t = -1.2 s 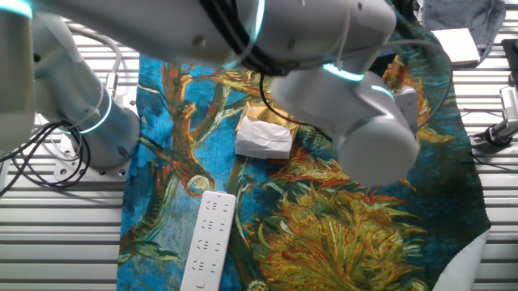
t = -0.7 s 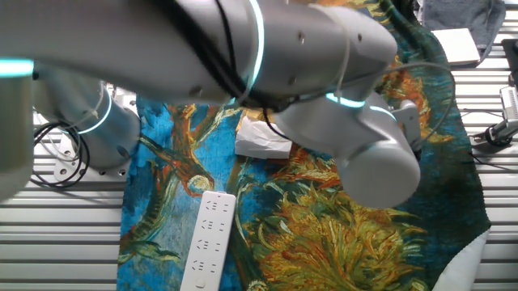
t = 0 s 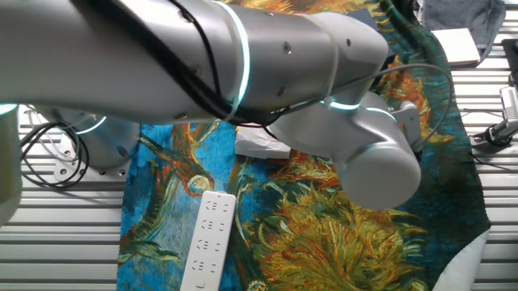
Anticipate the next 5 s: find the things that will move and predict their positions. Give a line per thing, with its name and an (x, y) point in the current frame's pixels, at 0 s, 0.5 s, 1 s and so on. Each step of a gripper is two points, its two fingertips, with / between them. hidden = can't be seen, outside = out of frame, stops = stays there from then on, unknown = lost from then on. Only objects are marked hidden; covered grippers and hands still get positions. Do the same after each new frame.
gripper: (338, 67)/(338, 67) (336, 68)/(336, 68) (339, 56)/(339, 56) (357, 45)/(357, 45) (361, 42)/(361, 42) (362, 45)/(362, 45) (360, 53)/(360, 53) (350, 59)/(350, 59) (344, 63)/(344, 63) (341, 59)/(341, 59) (339, 59)/(339, 59)

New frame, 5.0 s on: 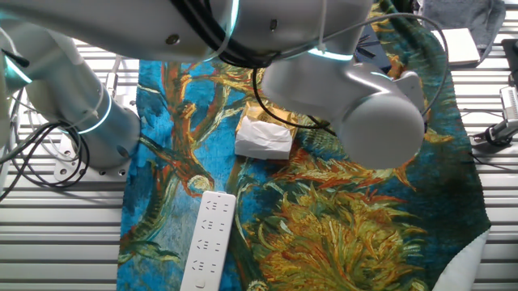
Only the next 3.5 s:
gripper: (339, 59)/(339, 59) (346, 59)/(346, 59) (339, 61)/(339, 61) (334, 61)/(334, 61) (334, 61)/(334, 61) (334, 50)/(334, 50) (336, 36)/(336, 36) (336, 28)/(339, 34)

